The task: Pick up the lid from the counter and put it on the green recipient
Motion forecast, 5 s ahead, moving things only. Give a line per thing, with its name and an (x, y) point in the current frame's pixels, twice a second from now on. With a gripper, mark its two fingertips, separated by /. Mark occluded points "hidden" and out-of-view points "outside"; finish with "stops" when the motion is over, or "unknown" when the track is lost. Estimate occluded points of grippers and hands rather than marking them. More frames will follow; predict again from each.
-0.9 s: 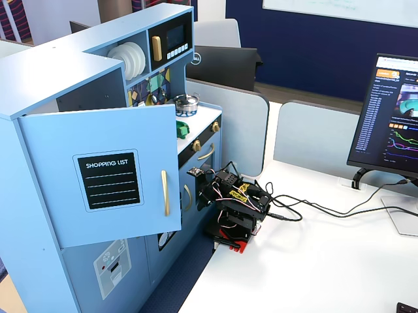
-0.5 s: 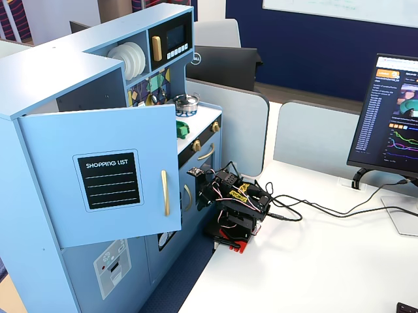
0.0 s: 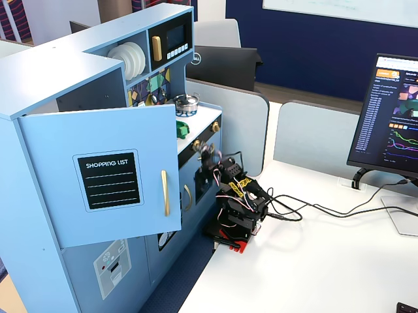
green lid: (174, 128) (174, 128) (174, 128) (174, 128) (174, 128) (174, 128) (173, 128) (172, 125) (169, 115) (154, 108) hidden
black robot gripper: (196, 186)/(198, 184) (184, 134)/(187, 133) (178, 134)/(182, 133) (173, 136)/(181, 131) (169, 135)/(181, 127) (166, 133)/(176, 127) (165, 132)/(172, 128) (165, 127)/(169, 125) (163, 117)/(167, 114) (153, 110)/(157, 107) (148, 118)/(152, 115)

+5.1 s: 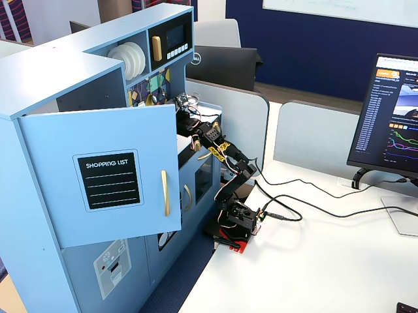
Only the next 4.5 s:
black robot gripper: (148, 120)/(152, 117) (146, 123)/(150, 121) (145, 127)/(149, 124) (144, 128)/(152, 120) (144, 127)/(155, 117) (154, 124)/(164, 114) (170, 144)/(177, 132) (181, 180)/(189, 171) (194, 202)/(197, 198) (198, 211)/(200, 209)

